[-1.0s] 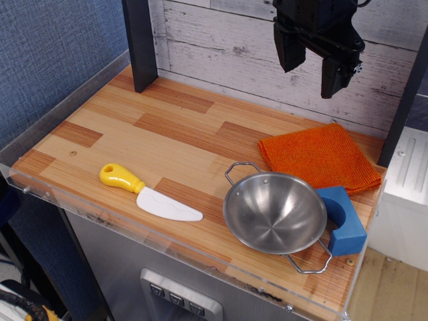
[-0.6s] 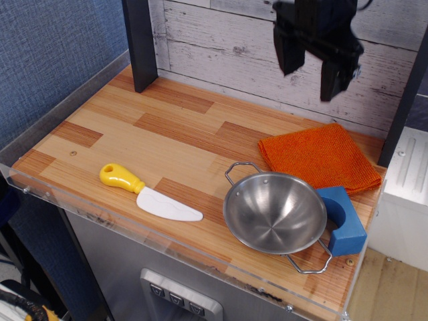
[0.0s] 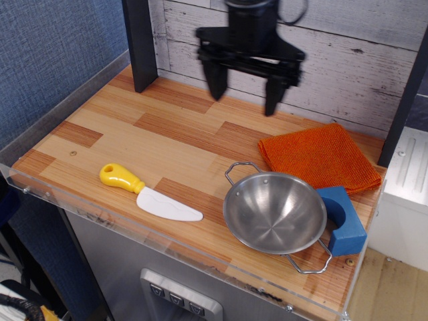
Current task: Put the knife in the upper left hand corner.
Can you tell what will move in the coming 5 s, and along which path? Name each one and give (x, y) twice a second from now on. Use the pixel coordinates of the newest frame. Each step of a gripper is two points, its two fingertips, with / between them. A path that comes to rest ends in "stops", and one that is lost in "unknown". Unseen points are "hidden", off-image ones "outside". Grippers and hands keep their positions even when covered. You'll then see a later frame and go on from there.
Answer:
toy knife with yellow handle: (150, 195) (150, 195) (150, 195) (150, 196) (149, 197) (147, 197) (135, 197) (133, 186) (142, 134) (155, 98) (161, 103)
black robot gripper: (217, 100)/(269, 115) (135, 138)/(194, 136) (80, 167)/(139, 151) (86, 179)/(141, 163) (92, 191)/(142, 176) (97, 198)/(142, 184) (103, 188)/(134, 180) (110, 169)/(136, 163) (120, 114)/(148, 110) (136, 83)/(161, 79) (145, 91)/(167, 87)

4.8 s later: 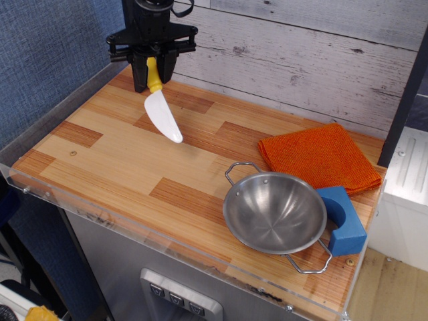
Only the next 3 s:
toy knife with yellow handle: (160, 100) (164, 108) (165, 114) (164, 117) (162, 120) stops
black robot gripper: (142, 87)/(165, 83) (148, 97)/(169, 94) (148, 105)/(171, 102) (142, 110)/(171, 106) (135, 114)/(171, 110) (121, 88)/(164, 82) (107, 61)/(156, 54)

